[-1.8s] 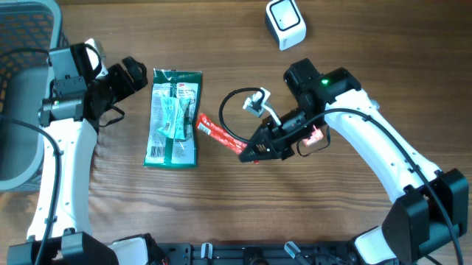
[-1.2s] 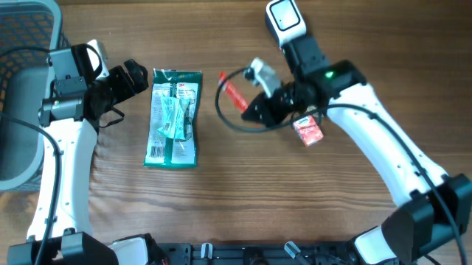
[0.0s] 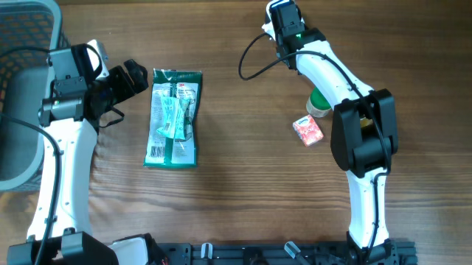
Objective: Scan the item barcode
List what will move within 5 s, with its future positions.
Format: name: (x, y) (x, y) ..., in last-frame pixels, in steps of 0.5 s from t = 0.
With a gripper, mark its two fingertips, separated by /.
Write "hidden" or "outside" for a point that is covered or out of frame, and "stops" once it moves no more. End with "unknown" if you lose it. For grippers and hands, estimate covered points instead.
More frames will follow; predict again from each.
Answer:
small light teal packet: (173, 118) (173, 118) (173, 118) (173, 118) (173, 118) (173, 118) (173, 118) (173, 118) (174, 118) (183, 124) (199, 135)
robot's left gripper: (111, 88)/(143, 72) (111, 88)/(143, 72) (111, 88)/(143, 72) (111, 88)/(143, 72) (111, 88)/(143, 72) (133, 87)/(134, 86) (154, 116)/(159, 114) (158, 117)/(165, 114) (162, 122)/(171, 119) (179, 122)/(179, 122) (204, 121)/(204, 121)
robot's right gripper: (302, 45)/(302, 45) (303, 36)/(304, 35) (292, 113)/(293, 113) (281, 146)/(300, 140) (237, 119)/(266, 119) (214, 123)/(243, 123) (216, 123)/(245, 122) (216, 122)/(246, 122) (216, 123)/(246, 122) (214, 123)/(242, 122) (223, 116)/(242, 120)

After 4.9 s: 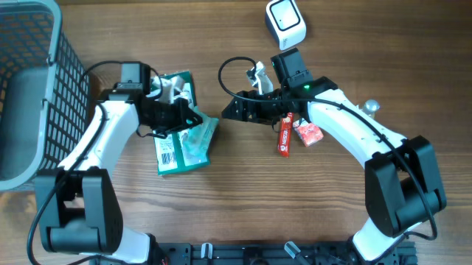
small light teal packet: (199, 135) (199, 133) (201, 134) (208, 133) (201, 130) (190, 130) (191, 130) (226, 130) (230, 134) stops
large green and white pouch: (176, 123) (177, 123) (178, 124) (182, 127) (172, 126) (161, 126) stops
robot's left gripper: (199, 122)/(199, 122) (189, 128)/(189, 128) (184, 139)/(184, 139) (200, 138)/(200, 138) (182, 142)/(182, 142) (169, 142)/(169, 142) (170, 142)/(171, 142) (172, 140)/(172, 140) (165, 113)/(176, 111) (189, 115)/(189, 115) (204, 126)/(205, 126)
robot's right gripper: (224, 115)/(243, 118) (223, 123)/(229, 124) (216, 128)/(216, 128) (219, 129)/(219, 129) (215, 133)/(216, 133) (205, 129)/(217, 130) (198, 137)/(199, 137) (234, 135)/(235, 135) (225, 128)/(248, 127) (238, 121)/(264, 122) (240, 121)/(262, 122)

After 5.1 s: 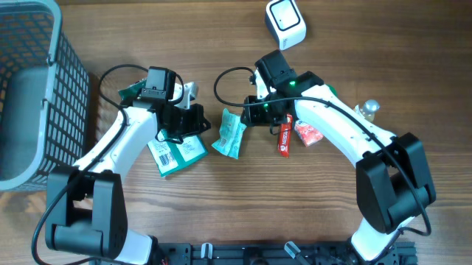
small light teal packet: (230, 134) (230, 134) (230, 134) (230, 134) (230, 134) (230, 135) (231, 136) (232, 136) (232, 136) (235, 138) (239, 141)
robot's left gripper: (208, 127)/(208, 127) (221, 134)/(221, 134) (220, 142)/(220, 142) (225, 141)/(225, 141) (223, 139)/(224, 139) (220, 139)/(220, 139) (209, 139)/(209, 139) (216, 120)/(216, 120) (218, 108)/(218, 108) (223, 119)/(223, 119) (238, 126)/(238, 126)
robot's right gripper: (242, 120)/(254, 121) (235, 117)/(235, 117) (235, 121)/(236, 121) (236, 122)/(236, 122) (235, 121)/(235, 121) (243, 126)/(243, 126) (246, 125)/(247, 125) (242, 113)/(255, 113) (246, 111)/(265, 111) (248, 115)/(269, 115) (256, 128)/(280, 128)

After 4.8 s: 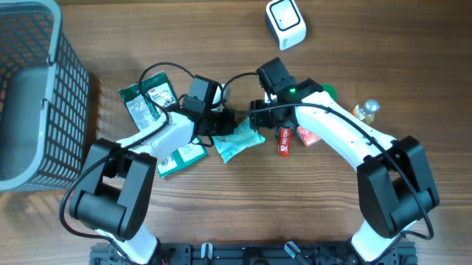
robot's left gripper: (235, 126)/(235, 126) (231, 128)/(231, 128) (224, 150)/(224, 150) (233, 147)/(233, 147) (221, 149)/(221, 149) (219, 136)/(220, 136) (225, 142)/(225, 142) (226, 143)/(227, 143) (227, 143)/(227, 143) (226, 143)/(226, 143) (162, 86)/(175, 82)
robot's right gripper: (252, 121)/(275, 121) (256, 130)/(279, 129) (252, 134)/(275, 133) (253, 134)/(276, 133) (252, 134)/(275, 133) (251, 125)/(275, 124) (259, 126)/(284, 127) (250, 136)/(269, 139) (245, 138)/(255, 141) (249, 139)/(250, 139) (249, 139)/(249, 139)

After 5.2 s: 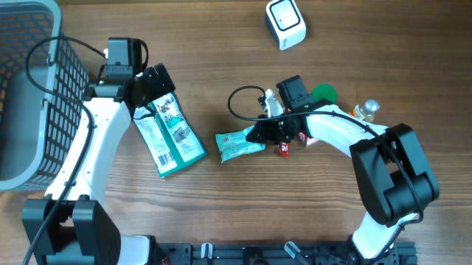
small light teal packet: (240, 144) (240, 144) (240, 144) (240, 144) (237, 152) (239, 157) (241, 161) (247, 124) (255, 77) hidden (294, 4)
robot's right gripper: (249, 139)/(250, 139) (249, 139)/(250, 140) (249, 140)/(250, 140) (250, 136)/(251, 135) (250, 144)/(251, 143) (251, 147)/(252, 146) (254, 154)/(254, 154) (259, 128)/(260, 127) (272, 69)/(274, 68) (289, 15)/(290, 15) outside

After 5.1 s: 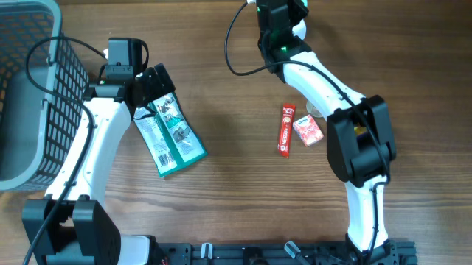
red stick sachet: (285, 130) (285, 130) (285, 130) (286, 130) (286, 130) (287, 129) (291, 128) (296, 127) hidden hidden hidden
small light teal packet: (294, 4) (282, 15) hidden hidden hidden (274, 142) (278, 145) (292, 147) stops
robot's left gripper: (132, 95)/(165, 81) (132, 95)/(165, 80) (132, 95)/(165, 81) (132, 95)/(165, 80) (132, 95)/(165, 80) (132, 95)/(165, 80) (132, 95)/(165, 81) (132, 95)/(165, 81) (132, 95)/(165, 80) (155, 106)/(155, 106) (157, 116)/(159, 115)
robot's right gripper: outside (278, 16)/(279, 15) (284, 34)/(286, 33) (277, 134)/(278, 133) (263, 128)/(293, 119) (242, 120)/(252, 121) (250, 144)/(261, 146) (246, 140)/(264, 141) (216, 144)/(234, 141) (217, 145)/(239, 142) (217, 145)/(239, 142)

